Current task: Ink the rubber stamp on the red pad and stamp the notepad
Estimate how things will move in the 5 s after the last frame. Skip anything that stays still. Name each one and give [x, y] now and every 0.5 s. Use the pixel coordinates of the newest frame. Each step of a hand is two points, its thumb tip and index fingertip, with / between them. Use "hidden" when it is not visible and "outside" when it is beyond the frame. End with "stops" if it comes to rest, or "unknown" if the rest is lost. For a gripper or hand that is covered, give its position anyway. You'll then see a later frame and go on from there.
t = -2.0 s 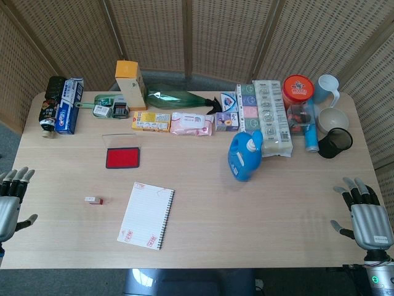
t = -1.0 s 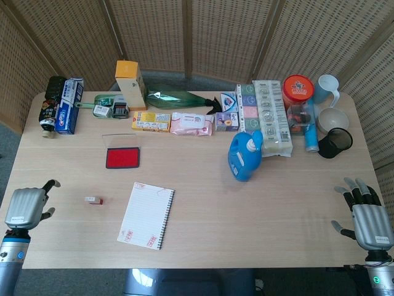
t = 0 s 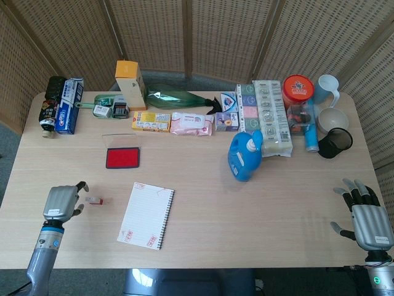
small white and red rubber stamp: [94, 200] [94, 200] [94, 200] [95, 199] [96, 196] [98, 185] [100, 164] [108, 159] [112, 160] stops
left robot hand: [83, 205]/[87, 191] [87, 205]/[92, 193] [90, 202]/[94, 193] [92, 201]/[95, 195] [91, 197]/[94, 194] [93, 185]/[96, 183] [98, 164]/[100, 161] [106, 158]/[109, 155] [110, 160]/[113, 157] stops

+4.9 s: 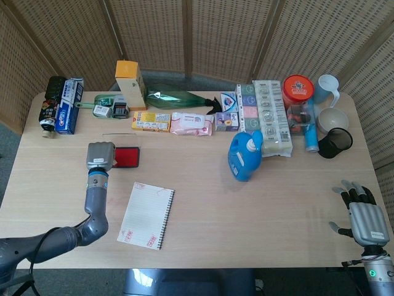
small white and red rubber stamp: [113, 161] [116, 160] [121, 173] [122, 186] hidden hidden hidden hidden hidden hidden hidden
left robot hand: [111, 160]/[113, 157] [113, 159]/[115, 155] [118, 171]/[121, 167] [120, 186]/[124, 181] [128, 197]/[133, 193] [141, 207]/[147, 203] [146, 212]/[152, 209] [147, 212]/[153, 210] [147, 209]/[153, 206] [144, 207]/[150, 204] [134, 197]/[140, 193]

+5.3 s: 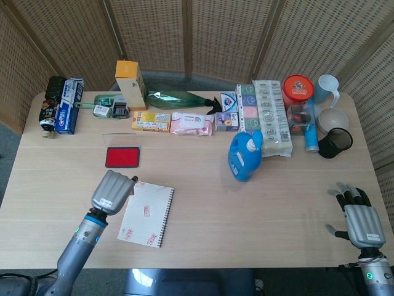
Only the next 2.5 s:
small white and red rubber stamp: [130, 190] [89, 180] [82, 183] [92, 186] [98, 187] [100, 188]
left robot hand: [127, 191]/[133, 186] [86, 180]/[90, 176] [79, 183]/[82, 179] [88, 185]/[91, 181] [91, 186]/[95, 180] [91, 186]/[94, 179]

